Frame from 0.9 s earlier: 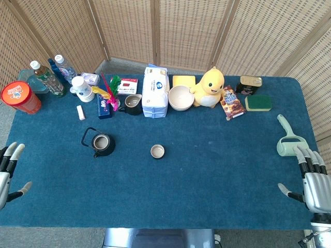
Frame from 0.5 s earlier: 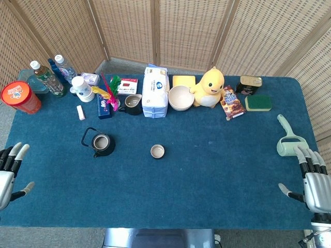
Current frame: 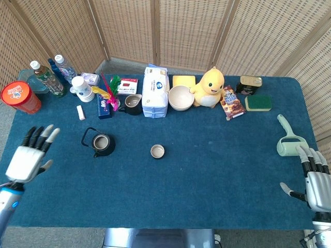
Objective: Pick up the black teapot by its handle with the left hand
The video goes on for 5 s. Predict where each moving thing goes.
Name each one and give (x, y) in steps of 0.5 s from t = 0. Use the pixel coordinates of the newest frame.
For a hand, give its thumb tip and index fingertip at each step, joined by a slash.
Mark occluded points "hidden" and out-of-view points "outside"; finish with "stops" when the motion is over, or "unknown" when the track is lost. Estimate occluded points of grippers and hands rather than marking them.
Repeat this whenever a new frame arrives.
black teapot: (101, 144) (101, 144) (101, 144) (101, 144) (104, 143) (107, 142) (109, 142) (109, 142) (108, 143) (107, 142) (98, 148)
left robot hand: (51, 161)/(58, 129) (81, 148)/(88, 123) (96, 147)/(103, 125) (99, 149)/(106, 130) (107, 147)/(113, 128) (119, 147)/(128, 126) (122, 146)/(131, 125) (107, 144)/(115, 124) (100, 142)/(109, 123) (102, 137)/(106, 127) (103, 133)/(97, 135)

